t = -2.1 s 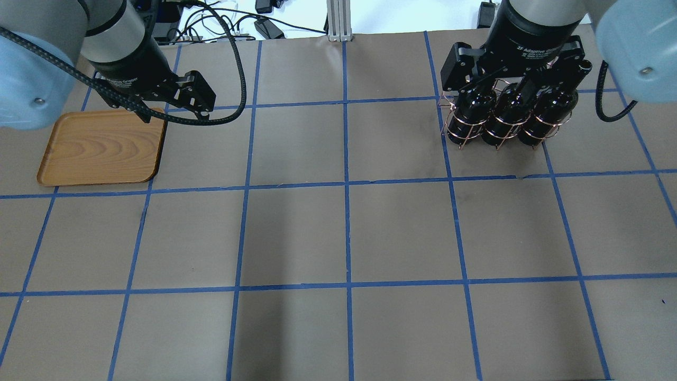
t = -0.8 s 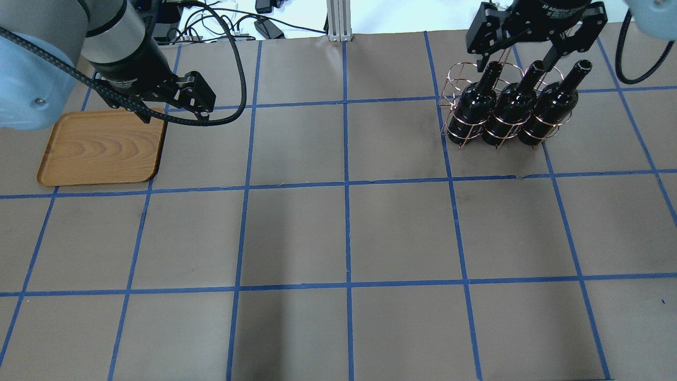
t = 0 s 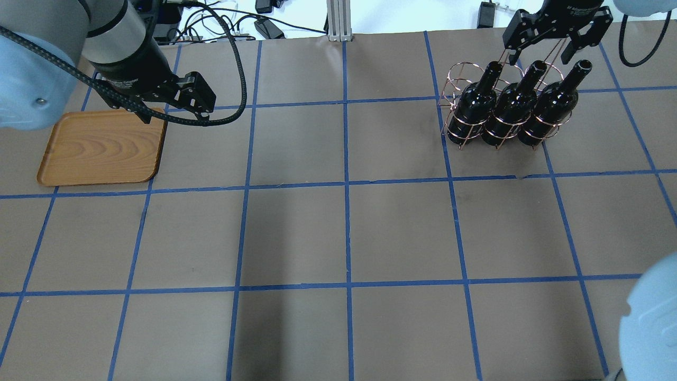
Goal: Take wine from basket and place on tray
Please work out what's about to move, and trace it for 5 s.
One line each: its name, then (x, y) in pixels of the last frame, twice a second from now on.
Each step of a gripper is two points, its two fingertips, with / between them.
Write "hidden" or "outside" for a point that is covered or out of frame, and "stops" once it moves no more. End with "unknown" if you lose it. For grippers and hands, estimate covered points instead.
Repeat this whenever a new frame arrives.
dark wine bottle: (512, 107) (512, 107) (520, 94) (530, 79) (515, 81) (452, 114) (389, 148) (348, 166) (326, 171) (311, 174) (311, 176)
robot's left gripper: (151, 119)/(204, 121) (151, 119)/(204, 121) (151, 119)/(204, 121) (151, 119)/(204, 121) (147, 117)/(199, 118) (143, 115)/(196, 116) (120, 113)/(173, 111) (85, 109)/(138, 109) stops
robot's right gripper: (516, 59)/(566, 58) (510, 68)/(554, 68) (522, 74)/(541, 74) (537, 54)/(555, 53) (564, 30)/(585, 29) (485, 94)/(506, 95) (386, 123)/(404, 127) (321, 141)/(338, 147) (297, 142)/(314, 147) (296, 148)/(312, 153) (289, 147)/(320, 156)

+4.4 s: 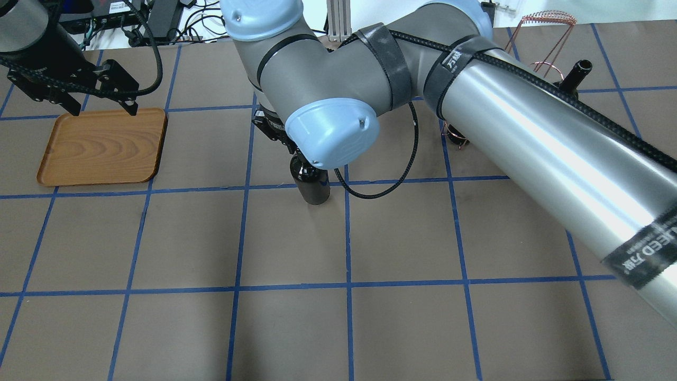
robot's left gripper: (80, 111)/(133, 111) (80, 111)/(134, 110) (83, 114)/(136, 113) (103, 113)/(153, 110) (160, 106)/(210, 109) (228, 124)/(278, 129) (274, 137)/(322, 143) (290, 144)/(334, 151) (286, 143)/(324, 152) (286, 145)/(317, 153) (294, 149)/(309, 153)
robot's right gripper: (296, 147)/(312, 152) (296, 150)/(313, 155) (284, 136)/(330, 150) (344, 103)/(398, 113) (455, 98)/(519, 101) (470, 99)/(535, 102) (470, 86)/(534, 87) stops

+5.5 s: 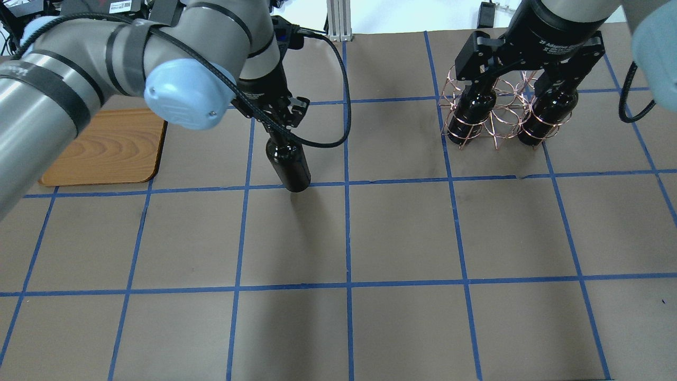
dark wine bottle: (287, 159) (203, 127) (132, 109) (88, 105) (74, 113) (78, 117) (81, 120) stops
robot's left gripper: (272, 129)/(287, 132) (182, 85)/(197, 87) (87, 74)/(103, 77) (44, 70)/(59, 72) (31, 81)/(45, 83) (37, 86)/(50, 88) (41, 90)/(54, 91) (41, 92)/(57, 94) (17, 79)/(59, 83) (64, 74)/(114, 74) (131, 91)/(185, 90)

